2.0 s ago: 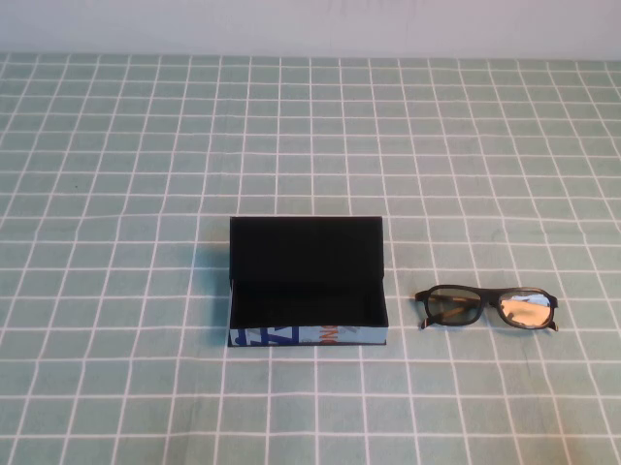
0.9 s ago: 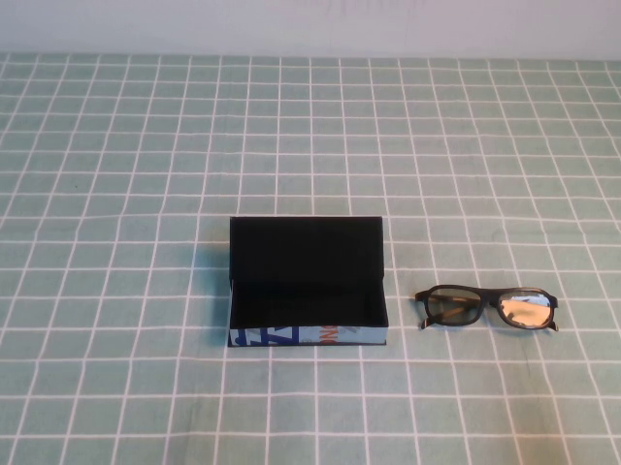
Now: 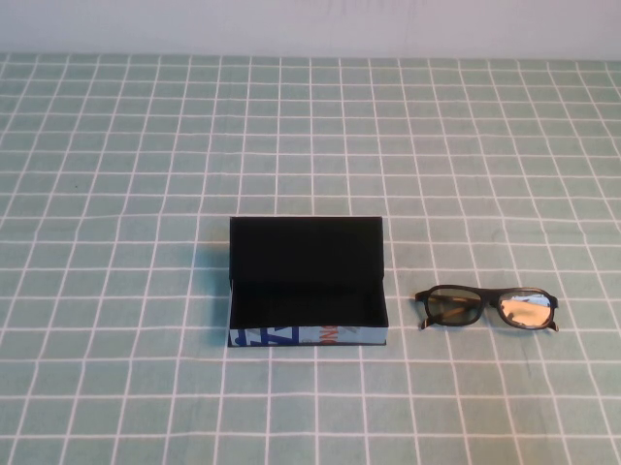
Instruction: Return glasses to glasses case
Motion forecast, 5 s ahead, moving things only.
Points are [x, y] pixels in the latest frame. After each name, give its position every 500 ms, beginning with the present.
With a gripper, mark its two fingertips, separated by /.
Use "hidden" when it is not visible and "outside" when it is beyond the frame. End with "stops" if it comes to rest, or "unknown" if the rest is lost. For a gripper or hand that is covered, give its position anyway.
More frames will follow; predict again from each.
robot's left gripper: outside outside outside outside outside [71, 322]/[71, 322] [84, 352]/[84, 353] stops
robot's right gripper: outside outside outside outside [513, 252]/[513, 252] [492, 244]/[492, 244] [493, 287]/[496, 266] [479, 305]/[483, 277] [481, 297]/[490, 276] [482, 305]/[490, 286] [484, 306]/[486, 300]

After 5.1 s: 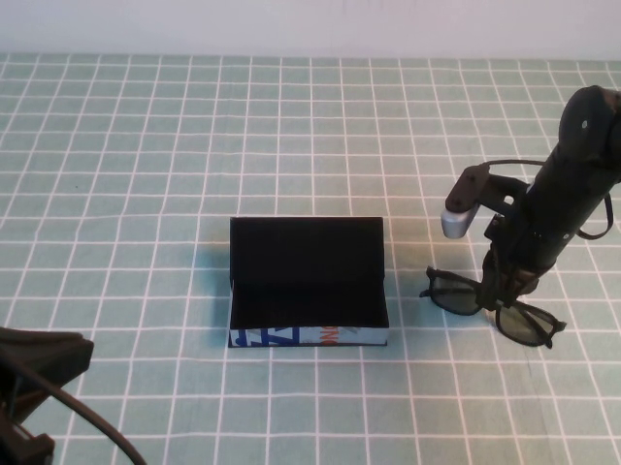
black glasses: [492, 307] [473, 237] [401, 264] [329, 290] [310, 306] [310, 309] [310, 309] [310, 307] [310, 309] [309, 308] hidden
black and blue glasses case: [308, 281] [308, 281] [308, 281] [308, 281] [308, 282] [309, 285] [309, 285] [308, 282] [310, 286] [309, 294] [305, 312]
robot's left gripper: [84, 356]/[85, 356] [83, 357]/[83, 357] [81, 358]/[81, 358] [82, 360]/[82, 360] [82, 360]/[82, 361] [133, 370]/[133, 370] [246, 348]/[246, 348] [262, 351]/[262, 351] [261, 340]/[261, 340] [261, 342]/[261, 342] [274, 384]/[274, 384]
robot's right gripper: [484, 304]/[485, 302] [468, 238]/[468, 236] [301, 257]/[301, 256] [310, 296]/[310, 294] [310, 301]/[310, 287] [290, 191]/[290, 191] [312, 165]/[312, 165] [316, 205]/[316, 205] [304, 228]/[305, 228] [285, 241]/[285, 241] [299, 294]/[299, 294]

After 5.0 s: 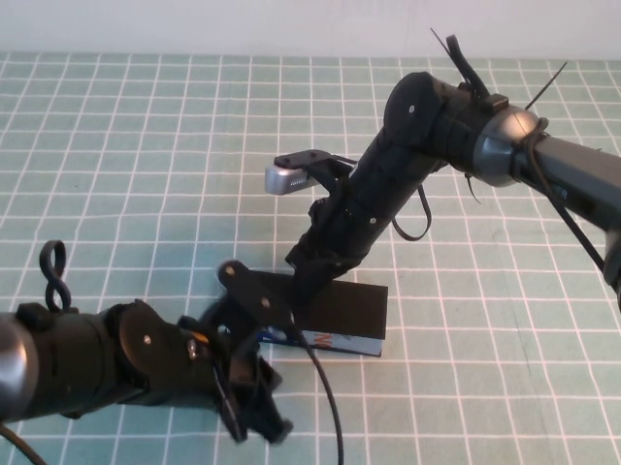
robot's left gripper: [274, 384]/[274, 384] [252, 416]/[252, 416] outside outside outside outside outside outside outside stops
robot's right gripper: [299, 294]/[299, 294] [344, 188]/[344, 188] outside outside outside outside stops

